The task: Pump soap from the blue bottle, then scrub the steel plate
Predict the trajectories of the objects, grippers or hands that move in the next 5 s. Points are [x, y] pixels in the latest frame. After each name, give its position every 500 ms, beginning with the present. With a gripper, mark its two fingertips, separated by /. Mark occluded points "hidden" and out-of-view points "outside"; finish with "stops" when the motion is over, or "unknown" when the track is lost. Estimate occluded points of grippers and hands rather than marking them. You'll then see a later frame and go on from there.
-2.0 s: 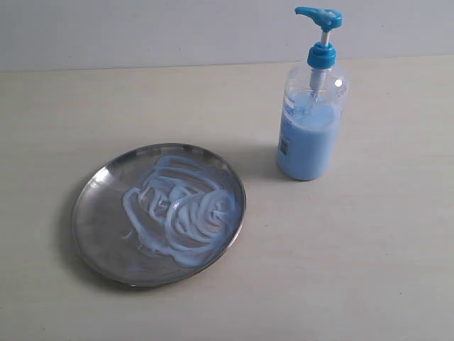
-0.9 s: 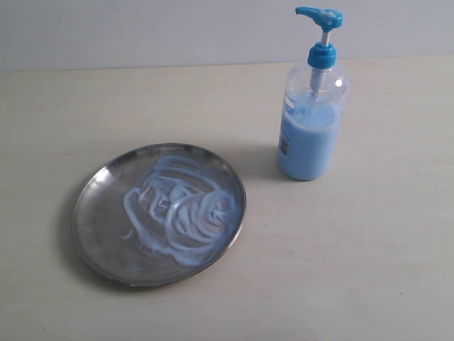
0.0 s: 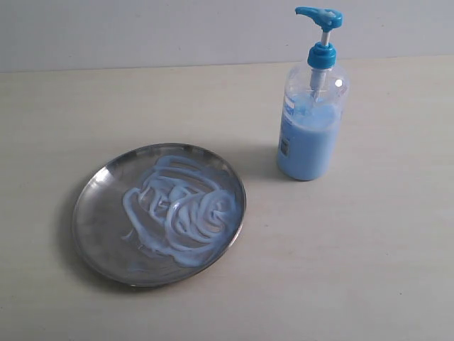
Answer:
robot's right gripper: outside outside outside outside outside outside outside [435, 158]/[435, 158] [404, 173]/[442, 169] [377, 164]/[444, 152] [347, 175]/[410, 151]

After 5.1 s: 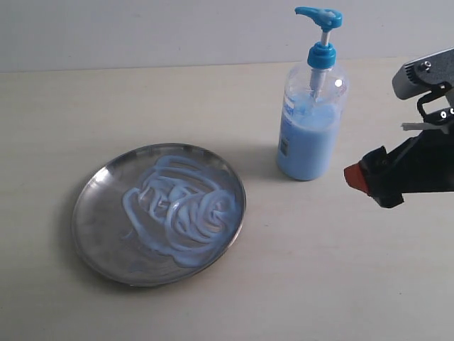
blue soap pump bottle: [313, 112] [313, 112] [313, 112] [313, 112] [313, 112] [313, 112] [313, 112] [311, 110] [309, 109] [306, 107] [291, 117]
robot's right gripper: [348, 175]/[413, 151] [340, 165]/[409, 145] [327, 159]/[393, 136] [325, 148]/[389, 126] [311, 151]/[371, 129] [284, 130]/[345, 115] [273, 123]/[331, 111] [271, 110]/[330, 98] [271, 110]/[329, 99] [271, 113]/[320, 97] [260, 126]/[304, 95]

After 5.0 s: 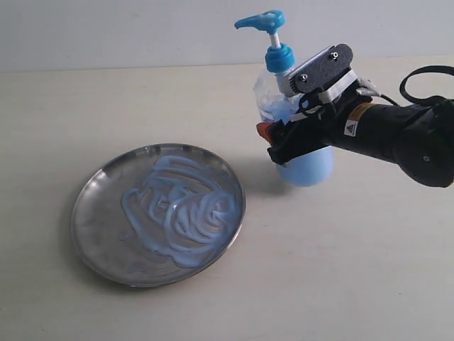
blue soap pump bottle: [291, 117] [291, 107] [289, 122] [285, 137] [272, 153] [266, 157] [265, 157] [265, 157] [265, 156] stops
robot's right gripper: [260, 126]/[304, 95] [256, 125]/[299, 90] [262, 157]/[302, 117] [246, 157]/[284, 118] [238, 177]/[272, 138] [231, 177]/[265, 138] [231, 176]/[265, 137] [231, 175]/[265, 137] stops

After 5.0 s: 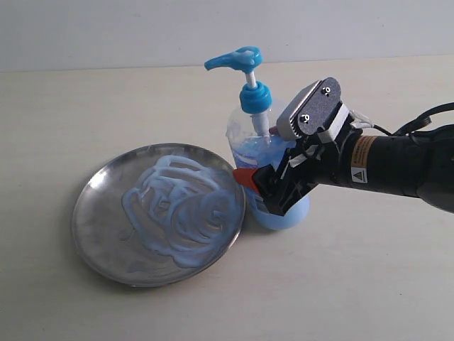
robot's left gripper: outside outside outside outside outside outside [33, 71]/[34, 71] [95, 8]/[95, 8] outside [247, 36]/[248, 36] [252, 33]/[253, 33]

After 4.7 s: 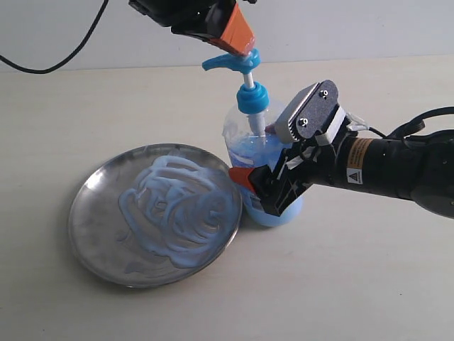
robot's left gripper: [250, 37]/[251, 37] [252, 34]/[253, 34] [251, 42]/[252, 42] [252, 45]/[252, 45] [250, 49]/[251, 49] [252, 64]/[253, 64] [255, 72]/[255, 72] [257, 79]/[258, 79] [243, 63]/[244, 63] outside outside

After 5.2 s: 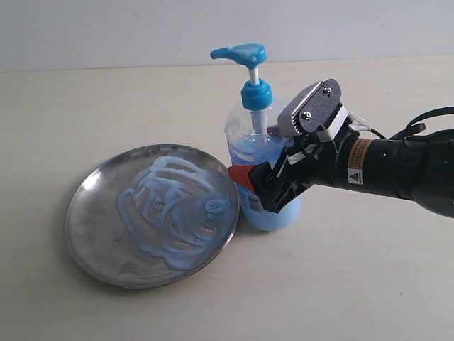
blue soap pump bottle: [262, 153] [275, 142] [299, 122] [300, 129] [294, 150] [297, 149] stops
robot's left gripper: outside outside outside outside outside outside outside outside outside [139, 13]/[140, 13] [141, 83]/[142, 84]
robot's right gripper: [228, 170]/[263, 135] [241, 152]/[281, 122] [262, 134]/[305, 111] [260, 143]/[302, 116] [259, 163]/[294, 130] [261, 163]/[296, 131] [261, 160]/[304, 121] [268, 139]/[317, 103] [281, 125]/[335, 91] [317, 120]/[375, 96] [330, 112]/[346, 108]

